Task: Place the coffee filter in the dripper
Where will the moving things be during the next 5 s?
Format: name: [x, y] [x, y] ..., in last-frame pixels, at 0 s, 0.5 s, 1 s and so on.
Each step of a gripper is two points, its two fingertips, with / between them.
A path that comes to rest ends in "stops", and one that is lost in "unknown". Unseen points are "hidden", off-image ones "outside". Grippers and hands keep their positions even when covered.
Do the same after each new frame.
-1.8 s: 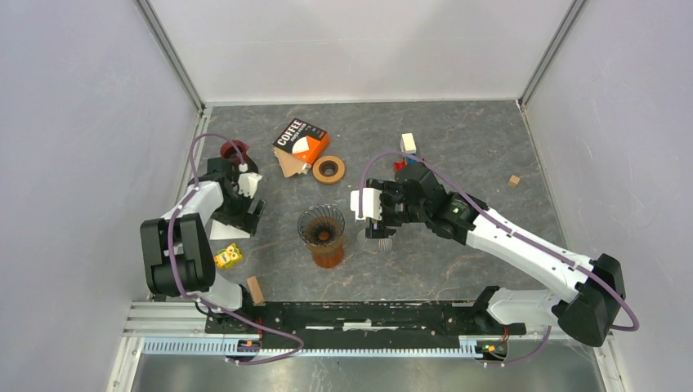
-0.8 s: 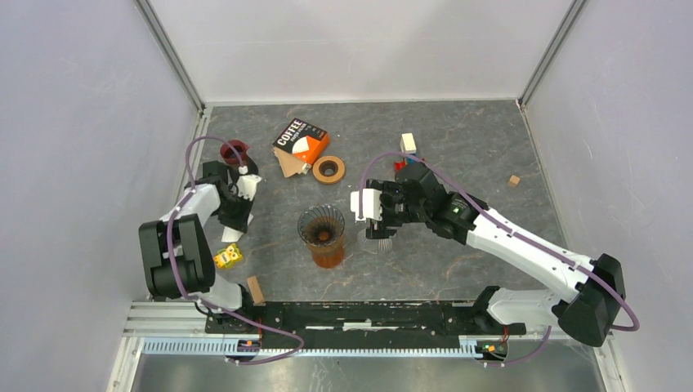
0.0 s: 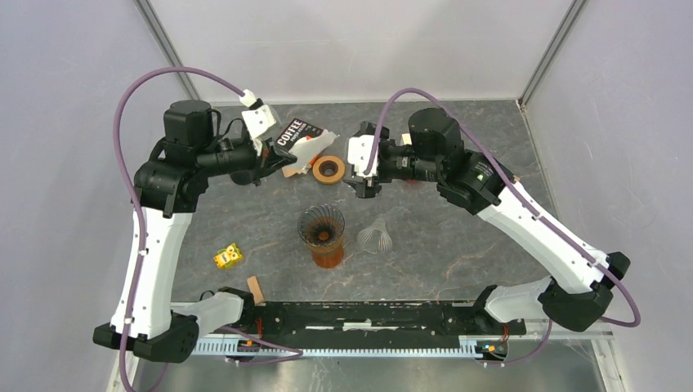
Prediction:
white paper coffee filter: [311, 149] [337, 186] [346, 213] stops
robot's left gripper: [297, 157]/[297, 157] [323, 194]/[323, 194] [330, 216]/[330, 216] stops
robot's right gripper: [344, 178]/[346, 140] [372, 196]/[371, 166] [376, 213]/[372, 199] [368, 215]/[366, 206] [367, 215]/[366, 209] [366, 217]/[365, 211] [364, 214]/[362, 208] [358, 213]/[356, 200] [365, 212]/[363, 202] [370, 216]/[367, 206] [369, 223]/[366, 215]

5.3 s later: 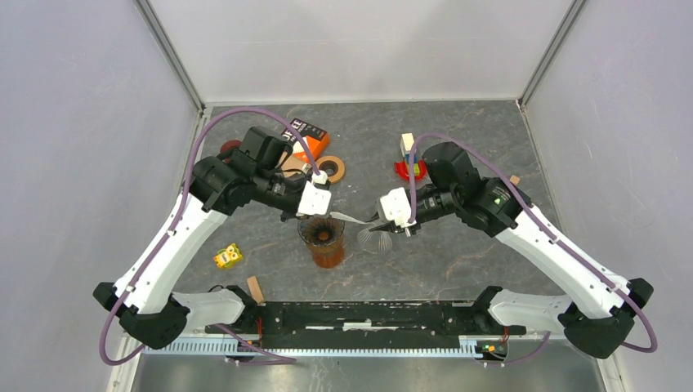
robot's left gripper: [332, 216]/[332, 216] [332, 214]/[332, 214] [332, 213]/[332, 213] [333, 211]/[333, 211] [334, 214]/[334, 214] [333, 214]/[333, 214] [334, 213]/[334, 213] [334, 207]/[334, 207] [334, 204]/[334, 204] [334, 202]/[334, 202] [333, 195]/[333, 195]

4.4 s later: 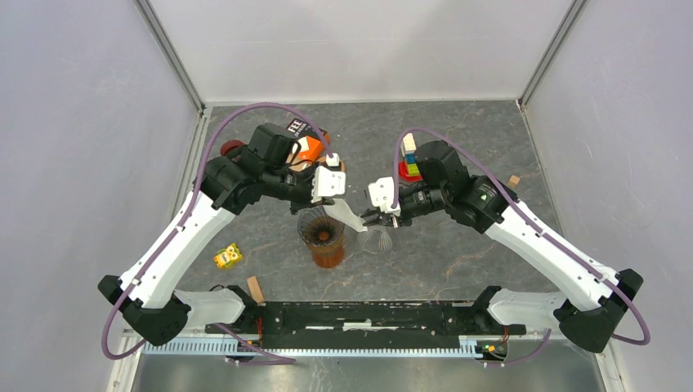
white paper coffee filter: [343, 213] [343, 209] [342, 205] [343, 203] [343, 199] [346, 195] [350, 193] [355, 196] stops
robot's left gripper: [334, 202]/[334, 202] [334, 196]/[334, 196] [333, 195]/[333, 195] [333, 195]/[333, 195] [335, 191]/[335, 191] [335, 191]/[335, 191] [341, 192]/[341, 193] [348, 167]/[357, 191] [360, 169]/[371, 185] [364, 174]/[374, 188] [365, 179]/[375, 194]
robot's right gripper: [363, 223]/[361, 217] [361, 221]/[360, 216] [361, 214]/[360, 209] [360, 215]/[359, 209] [360, 218]/[359, 213] [357, 212]/[357, 205] [359, 196]/[359, 196] [373, 196]/[373, 196] stops

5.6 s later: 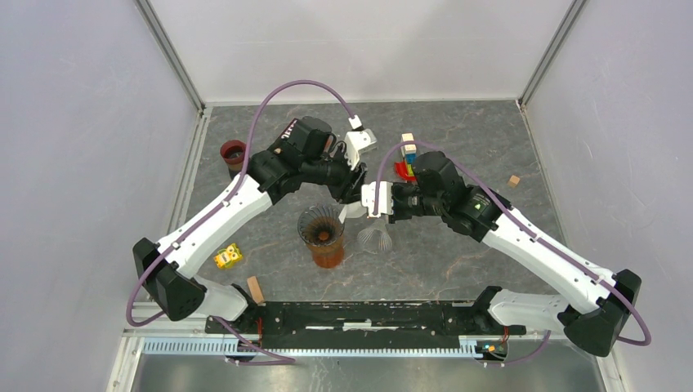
white paper coffee filter: [355, 207] [358, 203] [358, 200] [360, 199] [361, 200] [362, 197] [363, 195] [361, 195] [346, 195] [323, 210] [322, 216]
robot's left gripper: [365, 187]/[370, 196] [370, 188]/[370, 188] [371, 190]/[371, 190] [371, 190]/[371, 190] [366, 192]/[367, 194] [366, 193]/[366, 193] [367, 188]/[367, 188] [366, 187]/[366, 187] [351, 186]/[351, 186] [323, 204]/[323, 204] [320, 209]/[320, 209]
robot's right gripper: [372, 201]/[372, 201] [374, 208]/[374, 208] [371, 217]/[369, 208] [364, 217]/[363, 211] [364, 212]/[364, 212] [366, 212]/[366, 212] [368, 218]/[367, 214] [365, 217]/[364, 214] [352, 208]/[352, 208] [335, 222]/[335, 222] [332, 230]/[332, 229]

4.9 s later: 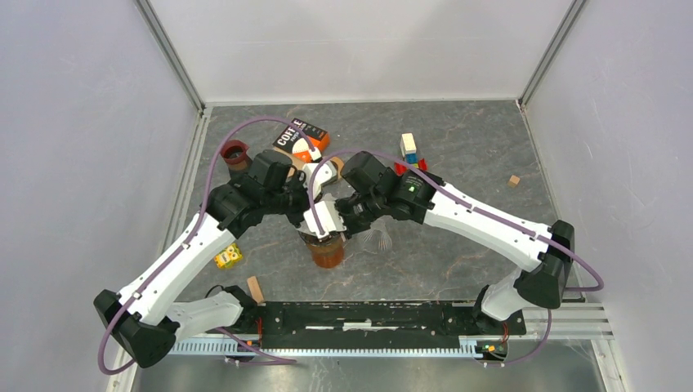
robot's left gripper: [320, 210]/[320, 210] [321, 211]/[321, 211] [316, 207]/[322, 216] [313, 200]/[322, 216] [307, 193]/[321, 217] [299, 185]/[316, 213] [305, 193]/[321, 219] [306, 198]/[321, 224] [307, 197]/[322, 223] [306, 191]/[322, 217] [304, 188]/[320, 215]
robot's right gripper: [332, 229]/[332, 229] [333, 240]/[329, 231] [333, 250]/[324, 234] [335, 249]/[327, 233] stops

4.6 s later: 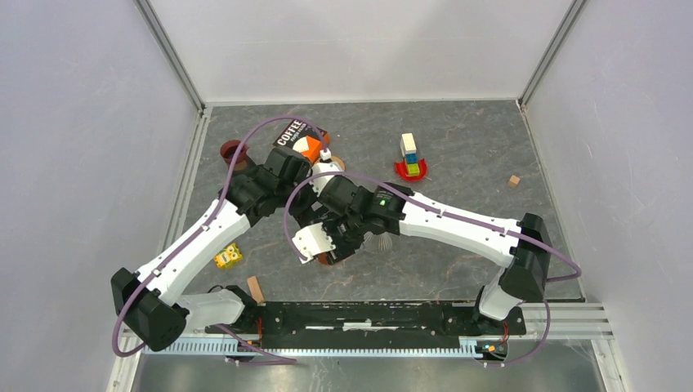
robot's left gripper: [305, 191]/[321, 217] [305, 188]/[321, 215] [305, 190]/[322, 215] [307, 193]/[323, 218] [305, 190]/[322, 215] [303, 187]/[320, 213] [302, 180]/[319, 207] [267, 148]/[292, 163] [214, 151]/[238, 152] [212, 152]/[232, 152] [232, 152]/[233, 152]
robot's right gripper: [340, 250]/[330, 231] [340, 249]/[330, 230] [341, 252]/[331, 233] [341, 254]/[331, 235] [341, 253]/[328, 227] [342, 251]/[329, 224] [341, 247]/[328, 219] [367, 203]/[365, 172] [377, 214]/[377, 186] [381, 220]/[380, 193] [385, 220]/[385, 192]

